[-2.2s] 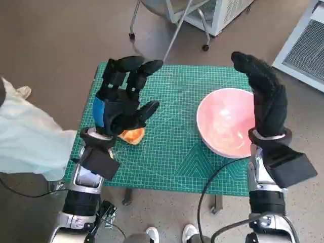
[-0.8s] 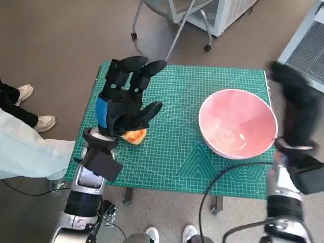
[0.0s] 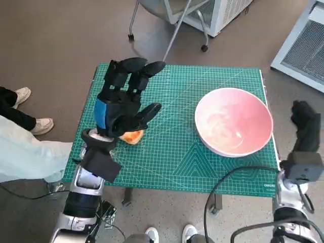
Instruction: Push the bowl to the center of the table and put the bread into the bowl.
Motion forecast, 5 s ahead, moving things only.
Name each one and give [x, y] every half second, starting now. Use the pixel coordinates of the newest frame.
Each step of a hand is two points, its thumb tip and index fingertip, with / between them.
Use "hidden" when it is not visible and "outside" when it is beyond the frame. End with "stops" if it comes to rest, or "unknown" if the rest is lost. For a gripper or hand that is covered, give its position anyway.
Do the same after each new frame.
pink bowl: [235, 123] [235, 123] [221, 119] [206, 115] [194, 116] [186, 116] stops
left robot hand: [160, 105]/[164, 64] [157, 105]/[161, 63] [151, 108]/[154, 67] [145, 111]/[147, 70] [139, 112]/[139, 72] [131, 115]/[130, 76] [114, 123]/[119, 86] [106, 132]/[121, 97] [106, 137]/[129, 105] [112, 135]/[136, 107] [114, 136]/[137, 112]
right robot hand: [318, 115]/[297, 103] [298, 110]/[278, 102] [282, 99]/[263, 93] [267, 88]/[248, 84] [254, 83]/[236, 80] [248, 78]/[230, 75] [276, 63]/[252, 52] [283, 66]/[254, 46] [281, 76]/[249, 49] [280, 82]/[247, 55] [279, 86]/[246, 58]

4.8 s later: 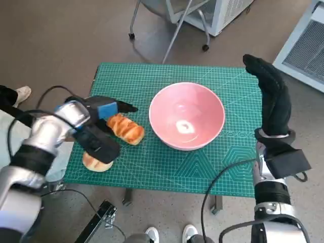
pink bowl: [186, 116] [186, 116] [186, 116] [186, 116] [188, 115] [191, 113] stops
oblong bread loaf: [126, 129] [126, 129] [127, 128] [129, 123] [137, 108] [157, 85] [179, 86] [191, 95] [187, 101] [182, 118] [186, 120]
left robot hand: [114, 135]/[137, 109] [114, 137]/[137, 117] [118, 136]/[139, 120] [121, 133]/[141, 115] [130, 120]/[149, 97] [149, 98]/[170, 72] [169, 97]/[192, 75] [181, 104]/[205, 85] [177, 107]/[201, 87] [169, 105]/[200, 77] [125, 117]/[155, 94]
right robot hand: [279, 85]/[246, 58] [278, 88]/[246, 59] [279, 91]/[246, 62] [280, 92]/[246, 62] [281, 92]/[247, 61] [281, 92]/[247, 62] [282, 93]/[248, 62] [287, 96]/[251, 63] [290, 100]/[254, 66] [287, 100]/[251, 66] [285, 100]/[248, 66]

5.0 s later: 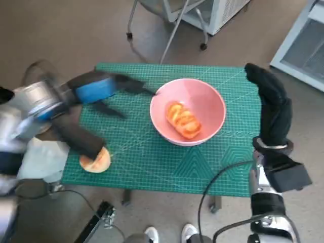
round bread bun: [98, 157] [98, 157] [98, 157] [98, 157] [98, 157] [98, 154] [104, 140] [116, 125] [151, 105] [186, 85] [191, 94]
left robot hand: [125, 117]/[155, 94] [88, 146]/[116, 120] [83, 166]/[114, 139] [87, 169]/[115, 144] [89, 168]/[115, 146] [93, 164]/[115, 146] [99, 150]/[120, 131] [111, 135]/[131, 116] [144, 116]/[166, 97] [178, 97]/[202, 78] [182, 101]/[208, 79]
right robot hand: [285, 100]/[248, 66] [279, 97]/[241, 67] [276, 93]/[236, 64] [275, 92]/[235, 63] [277, 92]/[237, 63] [280, 94]/[240, 65] [282, 94]/[242, 65] [284, 95]/[243, 65] [284, 94]/[244, 64] [285, 93]/[245, 63] [286, 94]/[246, 63]

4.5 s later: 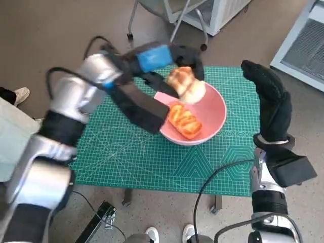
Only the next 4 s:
round bread bun: [186, 85] [191, 94] [197, 103] [199, 108] stops
left robot hand: [178, 97]/[202, 78] [182, 101]/[208, 79] [186, 104]/[214, 79] [191, 102]/[219, 68] [181, 92]/[193, 46] [168, 99]/[175, 51] [166, 106]/[172, 61] [163, 106]/[168, 62] [163, 107]/[168, 63]
right robot hand: [285, 93]/[245, 63] [286, 94]/[246, 63] [288, 94]/[248, 62] [289, 94]/[250, 61] [290, 91]/[250, 54] [288, 84]/[246, 47] [285, 80]/[243, 44] stops

